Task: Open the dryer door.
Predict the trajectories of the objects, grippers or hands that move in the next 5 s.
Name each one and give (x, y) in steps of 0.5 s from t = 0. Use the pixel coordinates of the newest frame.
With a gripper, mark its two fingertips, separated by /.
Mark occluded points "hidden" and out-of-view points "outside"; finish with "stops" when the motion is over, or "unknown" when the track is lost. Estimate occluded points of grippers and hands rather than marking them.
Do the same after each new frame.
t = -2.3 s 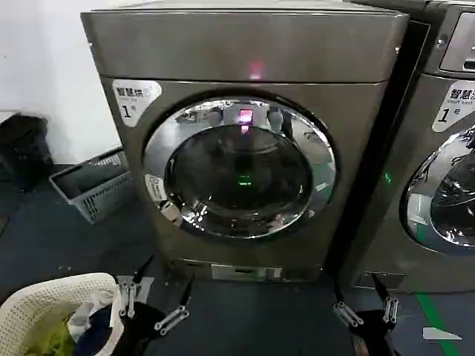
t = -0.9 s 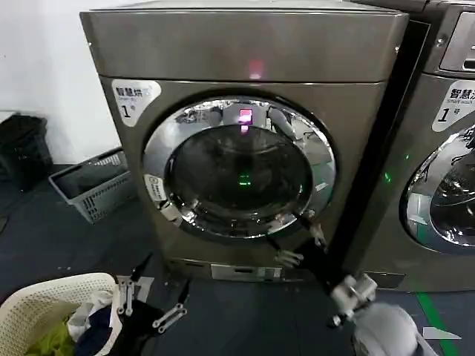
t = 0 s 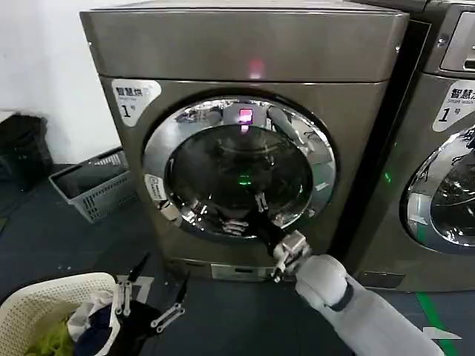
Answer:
left gripper: (149, 252)/(189, 271) (149, 253)/(189, 272) (148, 254)/(189, 272) (149, 254)/(189, 273) (149, 255)/(189, 273) (149, 255)/(189, 274) (149, 255)/(188, 274) (148, 255)/(188, 274) (148, 254)/(187, 274) (143, 253)/(181, 273) (129, 250)/(168, 269)
right gripper: (215, 210)/(247, 187) (200, 211)/(230, 187) (186, 211)/(215, 186) (177, 207)/(205, 184) (169, 204)/(196, 182) (161, 202)/(186, 179) (158, 204)/(181, 181) (155, 207)/(176, 182) (152, 210)/(171, 183) (148, 221)/(167, 191) (145, 234)/(163, 201)

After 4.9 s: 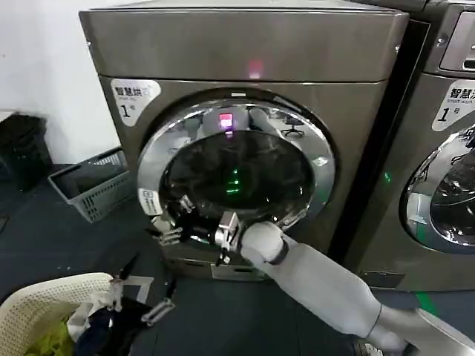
round chrome-rimmed glass dryer door: (236, 174) (233, 181) (232, 189) (232, 201) (235, 211) (238, 220) (246, 231) (268, 245) (320, 254) (405, 258) (425, 244)
left gripper: (139, 252)/(177, 272) (94, 247)/(133, 262) (61, 230)/(102, 244) (82, 209)/(118, 227) (116, 207)/(147, 229) (150, 209)/(177, 235) (188, 210)/(209, 243) (231, 212)/(250, 255) (280, 218)/(300, 264) (332, 226)/(353, 269) (374, 221)/(395, 263)
right gripper: (145, 229)/(163, 197) (139, 244)/(160, 209) (142, 264)/(161, 222) (153, 295)/(168, 244) (198, 298)/(214, 247) (252, 294)/(270, 245) (324, 282)/(353, 242) (386, 267)/(428, 239) outside outside outside

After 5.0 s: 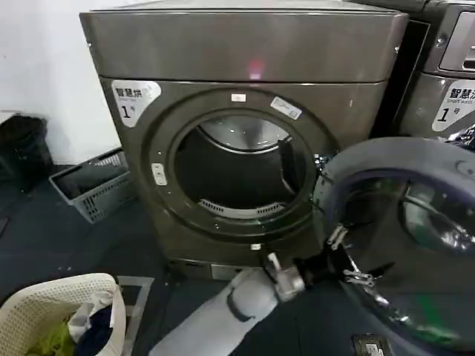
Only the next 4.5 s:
round chrome-rimmed glass dryer door: (425, 244) (431, 226) (432, 220) stops
left gripper: (374, 221)/(395, 263) (389, 218)/(413, 256) (379, 224)/(403, 263) (315, 229)/(336, 271) (216, 243)/(239, 273) (122, 279)/(147, 295) (85, 306)/(106, 319) (83, 314)/(99, 328) (81, 312)/(96, 326) (80, 308)/(95, 323)

